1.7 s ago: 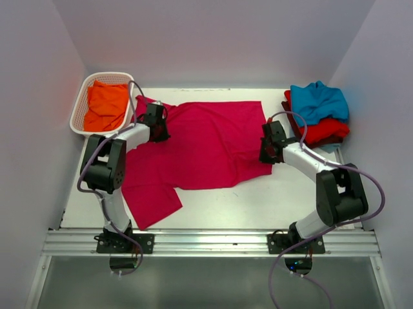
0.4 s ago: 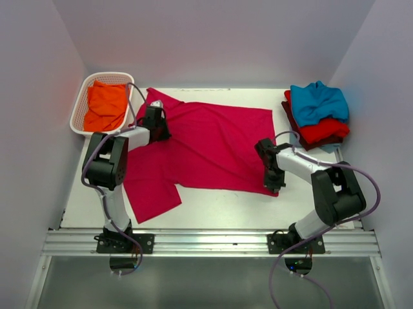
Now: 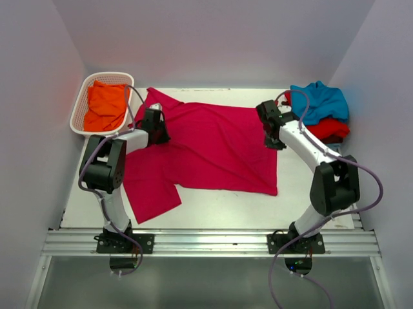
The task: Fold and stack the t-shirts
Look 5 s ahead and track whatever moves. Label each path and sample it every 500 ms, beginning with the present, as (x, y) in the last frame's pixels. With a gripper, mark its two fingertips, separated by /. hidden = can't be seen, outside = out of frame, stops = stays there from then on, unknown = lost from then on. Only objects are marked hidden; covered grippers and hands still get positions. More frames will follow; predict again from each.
crimson t-shirt: (195, 153) (195, 154) (195, 154) (195, 154) (195, 154) (195, 154) (196, 155) (201, 156) (205, 157) stops
robot's left gripper: (168, 139)/(168, 139) (166, 142)/(166, 142) (166, 142)/(166, 142) (166, 142)/(166, 142) (166, 142)/(166, 142) (166, 142)/(166, 142) (164, 140)/(164, 140) (163, 140)/(163, 140) (163, 141)/(163, 141) (163, 141)/(163, 141) (171, 156)/(171, 156)
robot's right gripper: (276, 148)/(278, 148) (264, 151)/(269, 151) (264, 153)/(268, 154) (263, 153)/(267, 154) (263, 160)/(267, 161) (265, 160)/(265, 160) (272, 150)/(272, 150) (286, 153)/(286, 153) (286, 148)/(293, 148) (281, 136)/(281, 136) (269, 132)/(269, 132)

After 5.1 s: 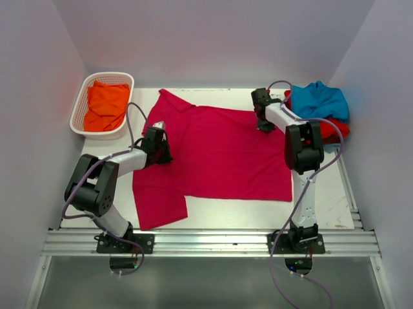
crimson t-shirt: (207, 158) (209, 159) (210, 160) (210, 160) (208, 155) (205, 150) stops
robot's left gripper: (171, 159)/(171, 159) (167, 172)/(167, 172) (163, 162)/(163, 162) (165, 139)/(165, 139) (163, 151)/(163, 151) (161, 133)/(161, 133) (142, 127)/(157, 122) (134, 191)/(150, 182) (135, 206)/(152, 199) (141, 211)/(156, 206) (148, 215)/(161, 211)
robot's right gripper: (269, 132)/(269, 132) (271, 119)/(271, 119) (267, 119)/(268, 119) (259, 114)/(259, 114) (262, 142)/(262, 142) (264, 145)/(264, 145) (259, 151)/(262, 151) (246, 159)/(255, 159) (247, 166)/(257, 167) stops

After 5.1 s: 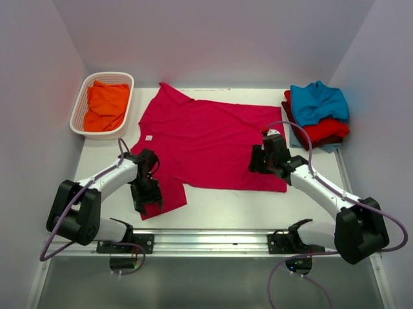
crimson t-shirt: (204, 148) (204, 148) (204, 148) (206, 147) (207, 146) (208, 145) (208, 145) (208, 145) (209, 144) (209, 138) (209, 132)
robot's left gripper: (148, 215)/(161, 210) (148, 211)/(158, 208) (150, 210)/(157, 208) (150, 212)/(162, 209) (157, 209)/(157, 209) (162, 189)/(162, 189) (164, 188)/(164, 188) (164, 188)/(164, 188) (160, 182)/(160, 182) (153, 171)/(153, 171) (153, 144)/(153, 144)
robot's right gripper: (249, 167)/(260, 167) (250, 166)/(261, 166) (256, 167)/(267, 168) (256, 167)/(267, 168) (258, 168)/(273, 170) (277, 177)/(293, 185) (284, 184)/(294, 191) (282, 188)/(285, 190) (285, 184)/(285, 184) (287, 166)/(287, 166) (285, 149)/(285, 149)

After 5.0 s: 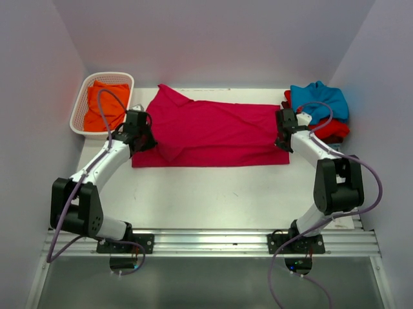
crimson t-shirt: (209, 131) (209, 131) (209, 131) (209, 131) (209, 131) (208, 140) (208, 152) (207, 160) stops
robot's left gripper: (153, 144)/(153, 144) (155, 143)/(155, 143) (142, 142)/(162, 134) (159, 155)/(159, 155) (161, 155)/(161, 155) (163, 163)/(163, 163) (157, 185)/(157, 185) (150, 181)/(150, 181) (144, 164)/(158, 156) (130, 165)/(147, 154) (125, 164)/(142, 153)
robot's right gripper: (285, 147)/(285, 147) (284, 146)/(284, 146) (278, 138)/(294, 147) (277, 149)/(277, 149) (271, 155)/(271, 155) (272, 163)/(272, 163) (276, 177)/(276, 177) (270, 172)/(270, 172) (203, 174)/(212, 170) (171, 189)/(179, 182) (165, 189)/(173, 182)

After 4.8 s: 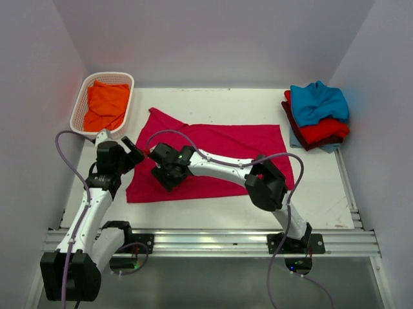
robot's left gripper: (126, 164)/(142, 152) (124, 166)/(141, 154) (111, 171)/(125, 154) (110, 171)/(121, 153) (113, 169)/(126, 152) (128, 166)/(142, 154) (132, 162)/(145, 152) (140, 170)/(150, 165) (155, 178)/(166, 175) (153, 170)/(164, 169) (155, 172)/(162, 171)
robot's right gripper: (167, 190)/(175, 183) (165, 190)/(172, 184) (165, 195)/(171, 190) (169, 193)/(170, 192) (168, 189)/(168, 189) (172, 176)/(172, 175) (183, 168)/(184, 168) (182, 166)/(182, 166) stops

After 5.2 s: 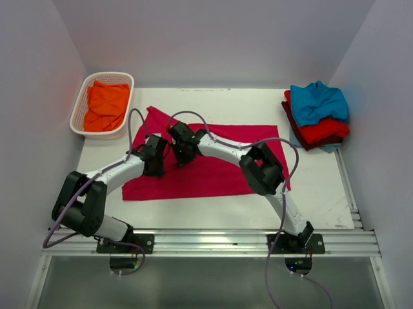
crimson t-shirt: (204, 158) (204, 158) (204, 158) (204, 158) (204, 158) (204, 158) (204, 158) (204, 158) (205, 158) (215, 155) (215, 155)
robot's left gripper: (156, 173)/(159, 173) (155, 162)/(155, 162) (147, 157)/(161, 155) (158, 161)/(158, 161) (160, 178)/(160, 178) (156, 170)/(156, 170) (151, 162)/(151, 162) (152, 153)/(152, 153) (155, 151)/(155, 151) (150, 151)/(150, 151) (162, 169)/(162, 169)
robot's right gripper: (180, 165)/(181, 165) (181, 165)/(181, 165) (181, 165)/(181, 165) (181, 165)/(181, 165) (181, 165)/(181, 165) (181, 164)/(182, 164) (182, 165)/(182, 164) (182, 165)/(182, 165) (182, 165)/(182, 165) (185, 160)/(200, 154) (196, 151)/(196, 151)

